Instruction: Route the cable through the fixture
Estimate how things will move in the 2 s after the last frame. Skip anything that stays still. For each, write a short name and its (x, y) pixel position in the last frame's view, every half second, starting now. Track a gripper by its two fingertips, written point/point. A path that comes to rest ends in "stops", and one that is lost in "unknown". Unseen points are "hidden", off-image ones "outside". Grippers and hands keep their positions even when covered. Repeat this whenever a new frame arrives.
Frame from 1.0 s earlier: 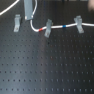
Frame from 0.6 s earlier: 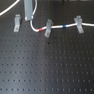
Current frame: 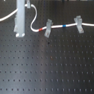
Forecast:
white cable with colored bands: (38, 30) (39, 30) (41, 29) (43, 28) (45, 27)
robot gripper: (29, 8)/(29, 6) (22, 10)/(23, 8) (17, 12)/(18, 9) (12, 13)/(13, 11) (9, 16)/(10, 14)

